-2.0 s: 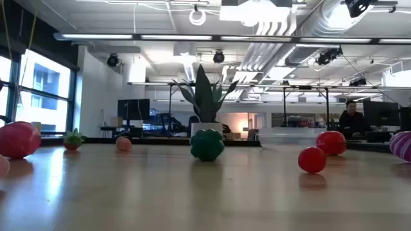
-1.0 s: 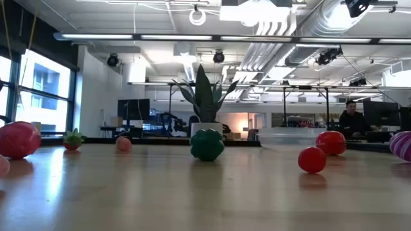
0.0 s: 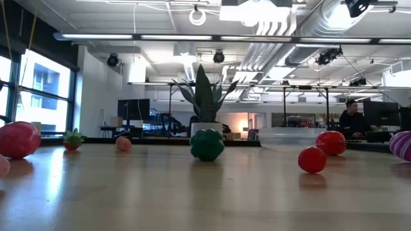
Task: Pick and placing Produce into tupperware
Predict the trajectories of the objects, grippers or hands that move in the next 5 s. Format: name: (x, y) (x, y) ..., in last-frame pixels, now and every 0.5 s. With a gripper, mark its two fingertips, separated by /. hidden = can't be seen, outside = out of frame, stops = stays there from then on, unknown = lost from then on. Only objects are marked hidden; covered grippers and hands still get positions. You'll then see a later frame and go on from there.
clear plastic container: (292, 139) (292, 139) (292, 139) (292, 139) (292, 139) (292, 139) (290, 139) (276, 139) (264, 139) (254, 139) (245, 139)
robot's left gripper: outside outside outside outside outside (139, 32)/(139, 32) (138, 41)/(138, 41) stops
robot's right gripper: outside outside outside outside (282, 72)/(282, 72) (278, 127)/(278, 127) (272, 143)/(272, 143) (258, 143)/(258, 143) (239, 137)/(239, 137) (226, 136)/(226, 136) (212, 134)/(212, 134)

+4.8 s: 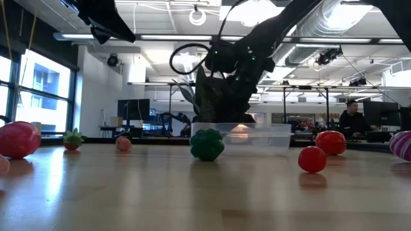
clear plastic container: (247, 139) (243, 139) (240, 139) stops
robot's left gripper: (137, 41)/(137, 41) (137, 42)/(137, 42) (136, 42)/(136, 42) (135, 41)/(135, 41) (132, 42)/(132, 42) (127, 33)/(127, 33) (113, 22)/(113, 22) (116, 38)/(116, 38) stops
robot's right gripper: (215, 139)/(215, 139) (210, 130)/(210, 130) (225, 115)/(225, 115) (267, 55)/(267, 55) (323, 37)/(323, 37) (351, 75)/(353, 76) (338, 71)/(340, 74) (334, 78)/(338, 82) (328, 76)/(332, 80) (330, 78)/(336, 81) (334, 92)/(341, 96)

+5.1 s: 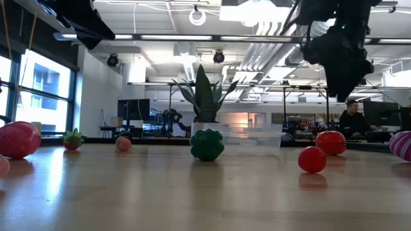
red toy tomato: (331, 143) (332, 143) (333, 143) (335, 144) (338, 144) (342, 144) (346, 144) (344, 138) (288, 85) (251, 98) (233, 120)
robot's right gripper: (333, 97)/(341, 101) (325, 121)/(335, 122) (328, 141)/(337, 140) (327, 143)/(337, 143) (326, 143)/(338, 143) (335, 151)/(346, 149) (340, 150)/(350, 148) (339, 147)/(348, 146) (282, 86)/(293, 95) (231, 83)/(239, 92) (229, 134)/(235, 137)

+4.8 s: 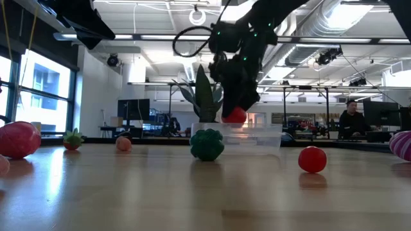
red toy tomato: (234, 117) (232, 125) (230, 133) (228, 138) stops
robot's right gripper: (227, 117)/(234, 122) (225, 139)/(231, 141) (226, 140)/(233, 141) (231, 127)/(237, 130) (282, 73)/(287, 79) (342, 31)/(360, 40) (408, 93)/outside outside outside (395, 154)/outside (393, 154)/outside

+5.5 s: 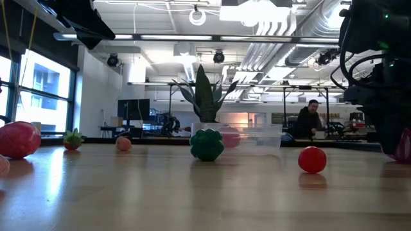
purple striped toy onion: (401, 146) (366, 111) (298, 66) (260, 86) (255, 128) (255, 136) stops
robot's right gripper: (395, 154)/outside (364, 129)/(387, 135) (275, 43)/(288, 58) (245, 90)/(256, 97) (248, 137)/(257, 138) (247, 139)/(256, 140) (246, 139)/(257, 140) (249, 119)/(259, 121) (304, 88)/(307, 87) (377, 8)/(388, 22) outside

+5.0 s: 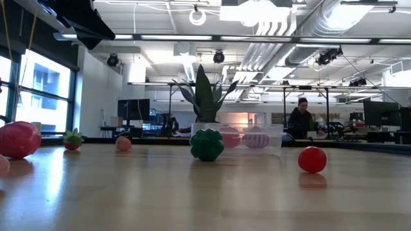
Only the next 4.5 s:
robot's right gripper: outside outside outside outside outside outside outside outside outside (262, 15)/(273, 29)

